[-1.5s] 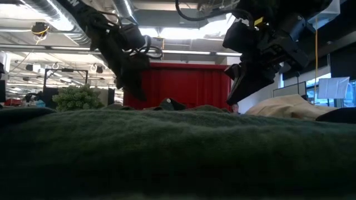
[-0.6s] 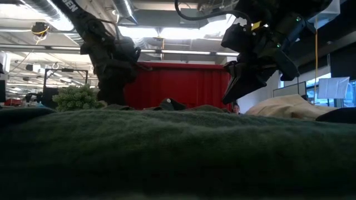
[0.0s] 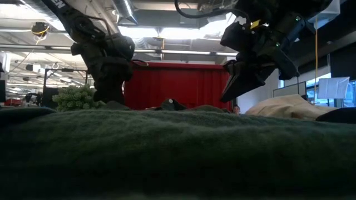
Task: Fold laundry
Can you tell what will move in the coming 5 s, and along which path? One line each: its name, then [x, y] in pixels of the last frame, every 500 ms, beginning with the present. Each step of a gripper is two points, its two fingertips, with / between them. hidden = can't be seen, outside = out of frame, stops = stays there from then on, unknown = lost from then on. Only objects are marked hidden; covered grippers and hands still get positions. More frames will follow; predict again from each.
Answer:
left gripper: [116, 107]/[110, 107] [124, 106]/[119, 105] [132, 104]/[128, 103] [141, 96]/[138, 95] [146, 91]/[143, 91] [149, 84]/[143, 83] [150, 70]/[144, 69] [136, 69]/[136, 68] [107, 92]/[112, 88] [95, 103]/[102, 101] [95, 102]/[102, 101]
right gripper: [220, 100]/[223, 102] [217, 97]/[220, 100] [214, 95]/[217, 97] [212, 93]/[215, 95] [210, 91]/[213, 93] [209, 90]/[212, 93] [214, 89]/[218, 91] [225, 91]/[230, 94] [230, 104]/[239, 107] [227, 113]/[235, 115] [230, 116]/[235, 118]

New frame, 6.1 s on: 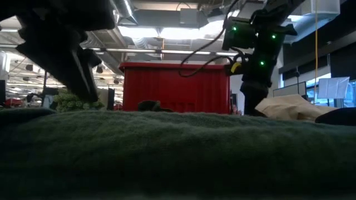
left gripper: [92, 103]/[98, 101] [87, 78]/[91, 76] [81, 99]/[88, 97] [72, 119]/[85, 117] [70, 127]/[80, 125] [80, 117]/[85, 117] [86, 107]/[91, 106] [84, 105]/[91, 104] [96, 95]/[101, 93] [118, 77]/[121, 74] [120, 59]/[125, 50]
right gripper: [247, 119]/[251, 120] [232, 103]/[236, 104] [210, 87]/[213, 89] [196, 77]/[199, 80] [196, 77]/[199, 80] [196, 78]/[199, 81] [196, 78]/[199, 81] [198, 79]/[201, 82] [199, 79]/[203, 82] [209, 79]/[212, 81] [217, 64]/[221, 69]

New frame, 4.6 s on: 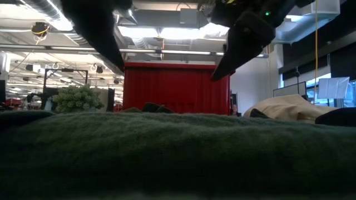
left gripper: [123, 73]/[125, 70] [119, 56]/[125, 44] [125, 57]/[130, 53] [130, 61]/[135, 55] [134, 78]/[137, 75] [128, 103]/[133, 100] [119, 119]/[124, 116] [125, 109]/[130, 108] [143, 89]/[147, 87] [151, 75]/[155, 72] [162, 63]/[166, 57]
right gripper: [211, 79]/[214, 81] [218, 60]/[222, 66] [210, 68]/[213, 71] [208, 72]/[212, 75] [208, 80]/[211, 82] [215, 103]/[221, 105] [230, 119]/[237, 121] [237, 113]/[242, 114] [236, 96]/[240, 98] [253, 93]/[256, 96] [264, 98]/[269, 100]

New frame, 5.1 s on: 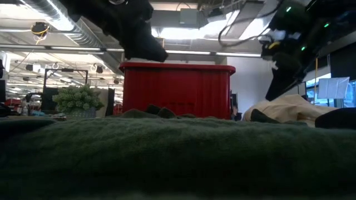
green shirt: [179, 156] [179, 156] [181, 155] [185, 150] [187, 147] [186, 148] [187, 148] [186, 149] [182, 152] [180, 154] [179, 155]
left gripper: [163, 62]/[168, 56] [169, 67]/[173, 63] [170, 72]/[174, 69] [181, 58]/[184, 53] [185, 51]/[189, 47] [192, 59]/[194, 54] [194, 61]/[195, 57] [194, 64]/[195, 61] [193, 71]/[195, 68] [190, 81]/[192, 79] [180, 101]/[182, 99]
right gripper: [265, 98]/[270, 101] [252, 120]/[262, 121] [241, 112]/[246, 113] [214, 71]/[217, 74] [201, 53]/[204, 56] [189, 55]/[193, 58] [187, 55]/[190, 58] [189, 54]/[192, 58] [195, 54]/[198, 57] [203, 54]/[205, 57] [213, 53]/[216, 56]

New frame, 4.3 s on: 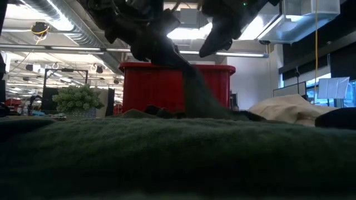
green shirt: [180, 153] [180, 155] [179, 156] [179, 156] [179, 155] [182, 153] [187, 151] [191, 148] [191, 148] [188, 150] [183, 152]
left gripper: [193, 75]/[195, 72] [183, 94]/[186, 92] [176, 111]/[179, 109] [179, 114]/[182, 112] [182, 110]/[185, 108] [185, 101]/[188, 99] [188, 90]/[190, 88] [190, 79]/[193, 77] [190, 76]/[193, 73] [189, 78]/[191, 75] [188, 78]/[190, 75]
right gripper: [199, 54]/[202, 57] [209, 53]/[213, 56] [217, 53]/[221, 56] [218, 53]/[221, 56] [229, 47]/[232, 50] [255, 57]/[259, 60] [285, 81]/[292, 84] [316, 105]/[325, 108] [324, 113]/[334, 116] [319, 112]/[329, 115] [322, 123]/[334, 126]

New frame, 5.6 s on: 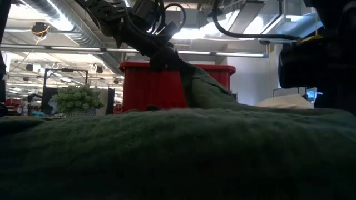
green shirt: [184, 150] [206, 132] [207, 132] [200, 138] [193, 144] [189, 148] [188, 149] [188, 149] [195, 141] [205, 132] [202, 131]
left gripper: [191, 72]/[194, 69] [188, 53]/[190, 50] [187, 52]/[189, 49] [179, 70]/[181, 67] [172, 89]/[174, 86] [160, 98]/[164, 96] [152, 76]/[156, 75] [166, 62]/[170, 59] [162, 44]/[166, 40] [152, 24]/[156, 19] [153, 18]/[157, 12]
right gripper: [319, 121]/[325, 123] [346, 41]/[352, 44] outside outside [235, 52]/[239, 56] [226, 71]/[231, 76] [220, 78]/[226, 84] [225, 79]/[232, 85] [224, 61]/[232, 66] [221, 37]/[229, 41] [216, 36]/[224, 39]

